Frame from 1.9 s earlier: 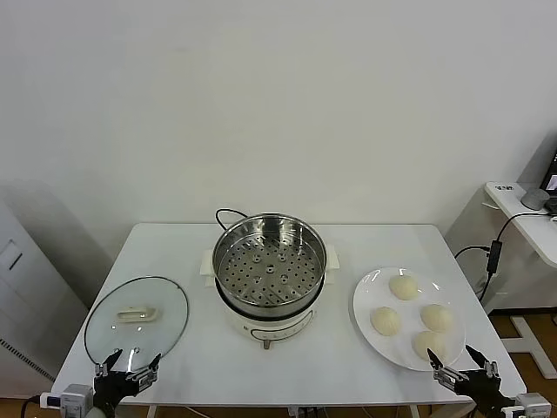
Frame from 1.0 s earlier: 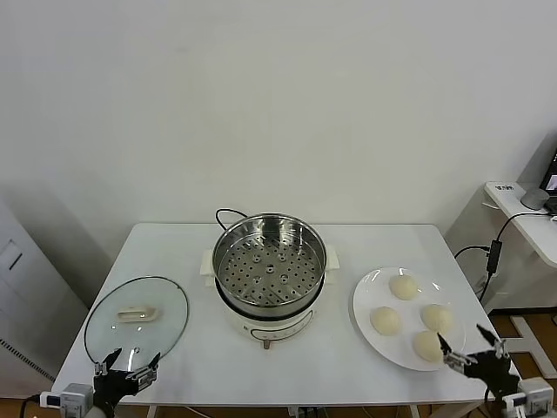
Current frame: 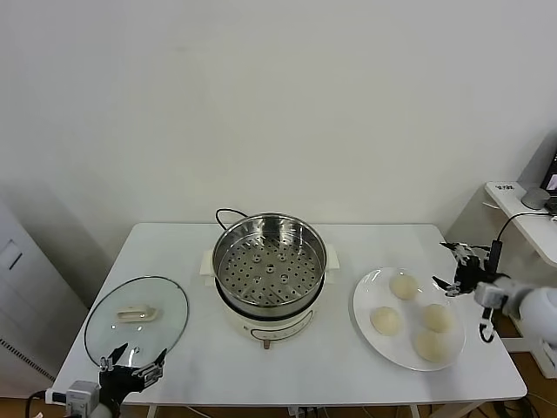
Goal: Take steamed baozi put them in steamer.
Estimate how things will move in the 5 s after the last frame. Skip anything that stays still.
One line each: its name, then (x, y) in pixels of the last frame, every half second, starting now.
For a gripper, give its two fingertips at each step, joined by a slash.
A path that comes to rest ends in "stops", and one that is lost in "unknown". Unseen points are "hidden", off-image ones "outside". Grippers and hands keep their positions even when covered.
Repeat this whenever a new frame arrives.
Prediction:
white steamed bun: (404, 286) (404, 286) (404, 286) (404, 286) (402, 283) (378, 233) (312, 210) (275, 226) (271, 239) (269, 247) (268, 247)
robot's left gripper: (143, 325)/(179, 330) (144, 323)/(181, 328) (146, 322)/(182, 327) (148, 321)/(184, 327) stops
robot's right gripper: (443, 237)/(437, 269) (424, 248)/(429, 279) (413, 260)/(422, 289) (405, 269)/(412, 289) (405, 263)/(411, 277) (366, 210)/(375, 224) (297, 202)/(312, 211) (269, 224)/(285, 227) (267, 241)/(284, 242) (260, 242)/(290, 244) (287, 216)/(319, 224)

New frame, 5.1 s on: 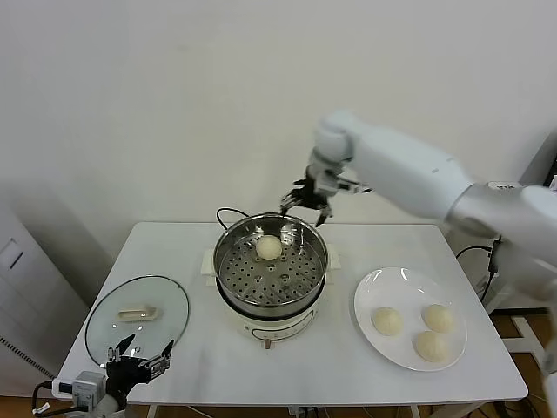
white steamed bun: (386, 320) (386, 320) (386, 320) (386, 320) (386, 320) (384, 320) (379, 286) (337, 243) (298, 243) (264, 256) (242, 264)
robot's right gripper: (300, 211)/(332, 220) (369, 217)/(394, 243) (392, 256)/(409, 287) (391, 284)/(404, 315) (388, 299)/(398, 327) (387, 307)/(392, 322) (382, 271)/(387, 287) (337, 225)/(339, 241) (275, 226)/(275, 241) (253, 247)/(252, 262) (249, 256)/(248, 271)

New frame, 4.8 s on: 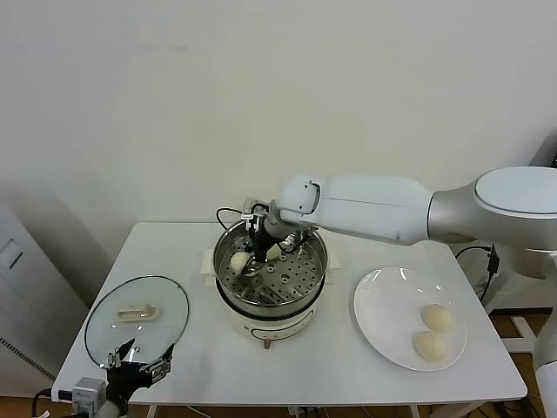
white steamed bun: (430, 346) (430, 346) (430, 346) (430, 346) (430, 346) (430, 346) (430, 346) (427, 341) (405, 301) (346, 246) (285, 253)
robot's right gripper: (250, 254)/(249, 268) (248, 251)/(246, 274) (287, 224)/(288, 255) (388, 244)/(398, 277) (427, 287)/(442, 322) (431, 313)/(449, 347) (430, 320)/(445, 351) (429, 330)/(437, 348) (410, 281)/(417, 297) (340, 221)/(351, 236) (274, 248)/(292, 255)

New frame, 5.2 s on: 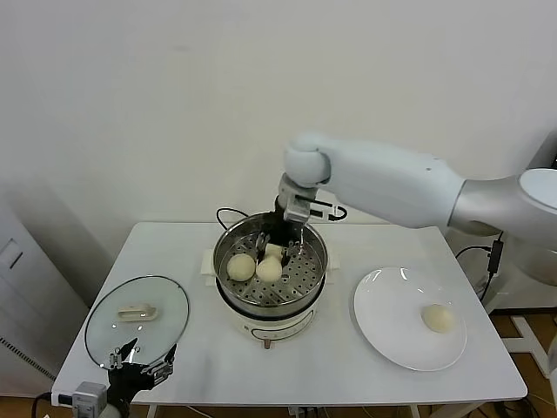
white steamed bun: (269, 269) (268, 291) stops
white steamed bun: (437, 318) (437, 318) (437, 318) (437, 318) (437, 318) (437, 318) (437, 318) (437, 318) (438, 316) (428, 290) (385, 242)
robot's right gripper: (265, 264)/(284, 268) (264, 288)/(283, 286) (257, 288)/(290, 284) (285, 236)/(319, 246) (381, 219)/(409, 243) (437, 257)/(459, 287) (440, 282)/(458, 313) (438, 292)/(455, 322) (438, 301)/(447, 318) (433, 276)/(440, 291) (388, 226)/(391, 241)

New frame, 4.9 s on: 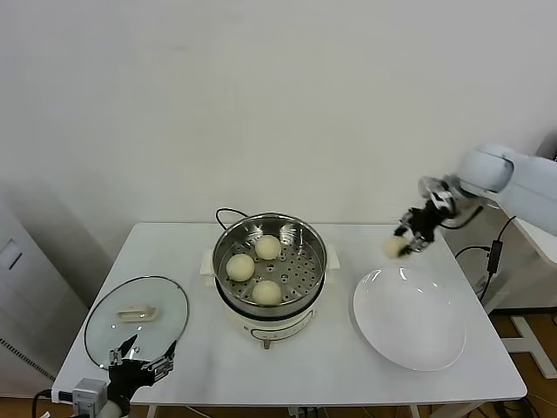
white steamed bun: (398, 246) (334, 226) (303, 242) (297, 260) (295, 265) stops
robot's left gripper: (151, 317)/(188, 322) (152, 316)/(189, 321) (150, 318)/(187, 322) (149, 318)/(186, 322) (147, 320)/(185, 323) (142, 313)/(180, 315) (139, 295)/(177, 299) (114, 276)/(152, 289) (119, 275)/(142, 294) (136, 284)/(145, 302) (140, 279)/(147, 298)
robot's right gripper: (399, 234)/(403, 248) (341, 215)/(342, 229) (309, 229)/(310, 244) (304, 248)/(304, 262) (302, 238)/(301, 266) (312, 193)/(302, 220) (350, 167)/(325, 184) (442, 210)/(410, 214) (470, 250)/(436, 250) (473, 261)/(438, 260) (473, 265)/(437, 264)

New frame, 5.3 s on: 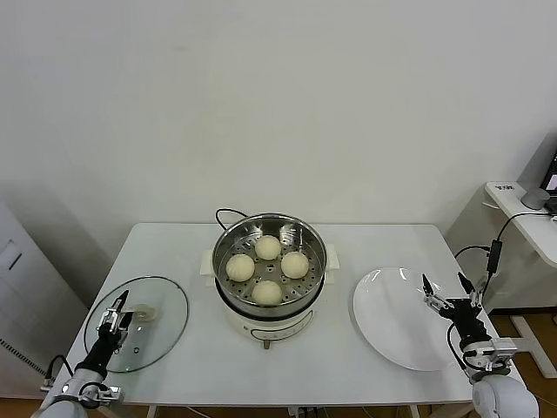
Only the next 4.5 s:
glass lid with cream handle: (137, 324) (137, 317) (132, 288) (126, 260) (171, 253) (215, 246) (252, 244) (267, 251) (269, 257) (270, 259)
robot's left gripper: (140, 276)/(146, 293) (148, 280)/(151, 286) (134, 265)/(135, 266) (133, 223)/(134, 225) (176, 214)/(176, 216) (221, 206)/(221, 208) (261, 204)/(261, 206) (279, 212)/(279, 214) (283, 219)/(283, 221) (276, 220)/(277, 225)
robot's right gripper: (470, 264)/(435, 265) (475, 259)/(440, 259) (480, 257)/(444, 257) (483, 254)/(447, 254) (479, 250)/(443, 250) (477, 249)/(441, 249) (475, 249)/(439, 250) stops

